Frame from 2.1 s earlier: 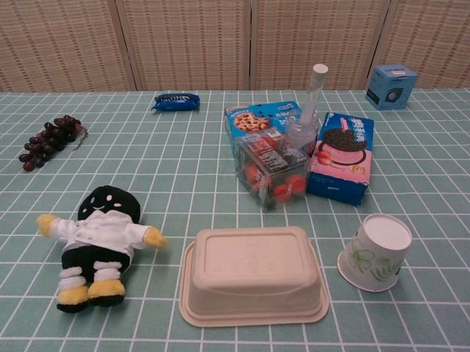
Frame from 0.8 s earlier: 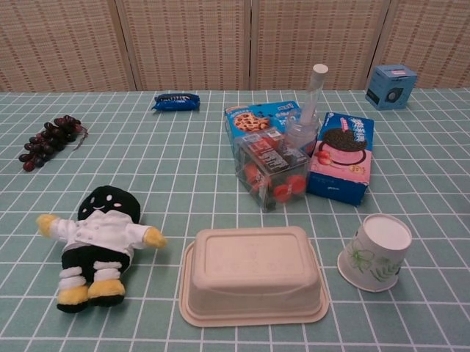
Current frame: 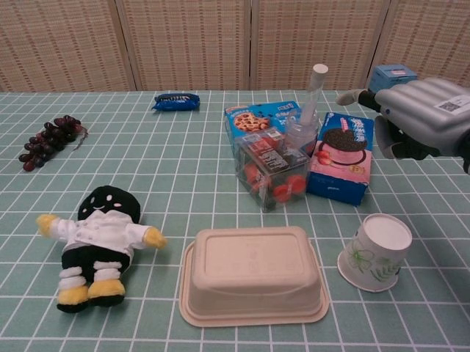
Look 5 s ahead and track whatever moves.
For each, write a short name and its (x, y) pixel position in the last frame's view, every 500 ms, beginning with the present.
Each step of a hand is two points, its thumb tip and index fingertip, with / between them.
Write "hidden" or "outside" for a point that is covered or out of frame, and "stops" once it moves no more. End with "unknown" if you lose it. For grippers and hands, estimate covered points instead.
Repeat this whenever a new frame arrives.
clear test tube with white stopper: (308, 113) (306, 113) (300, 112) (296, 110) (296, 110) (297, 111) (297, 111) (297, 111) (297, 111) (298, 112) (301, 109)
right robot hand: (380, 120)/(339, 101) (359, 123)/(320, 105) (345, 123)/(308, 107) (338, 117)/(300, 103) (338, 116)/(301, 89) (333, 120)/(312, 68) (322, 101)/(314, 66) (305, 114)/(300, 84) (288, 118)/(284, 93) (285, 111)/(284, 98) (290, 103)/(290, 98)

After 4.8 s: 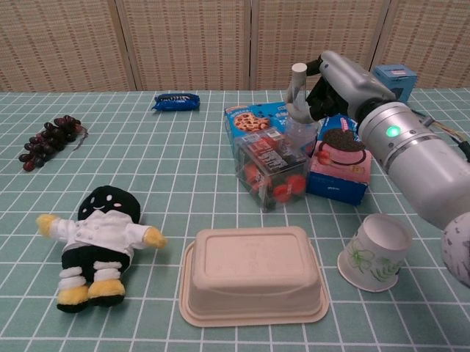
clear test tube with white stopper: (299, 112) (302, 105) (302, 92) (292, 67) (282, 59) (274, 66) (300, 99) (322, 92) (346, 89) (345, 86) (358, 102)
right robot hand: (288, 106)/(288, 100) (292, 98)/(291, 93) (291, 84)/(289, 78) (279, 59)/(277, 53) (268, 50)/(263, 45) (265, 43)/(257, 40) (289, 87)/(281, 83) (314, 76)/(303, 70) (335, 82)/(325, 74) (341, 69)/(330, 62) (345, 98)/(336, 91)

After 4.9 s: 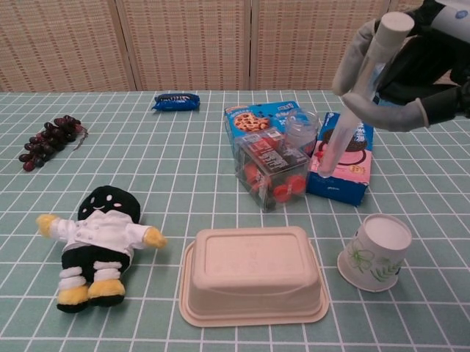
clear test tube with white stopper: (358, 100) (356, 106) (358, 109) (358, 90) (350, 45) (347, 27) (345, 33) (335, 51) (325, 73) (316, 91) (309, 103)
right robot hand: (344, 98)/(336, 90) (345, 101)/(336, 95) (347, 104)/(337, 99) (348, 82)/(339, 77) (345, 26)/(338, 23) (345, 3)/(340, 0) (343, 10)/(340, 5) (331, 32)/(328, 28) (320, 58)/(316, 55) (311, 77)/(308, 74) (303, 90)/(300, 87)

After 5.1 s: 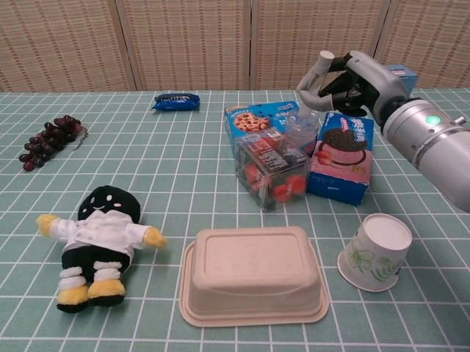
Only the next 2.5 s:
right robot hand: (301, 92)/(298, 89) (294, 106)/(293, 78) (304, 102)/(305, 43) (404, 80)/(401, 16) outside outside

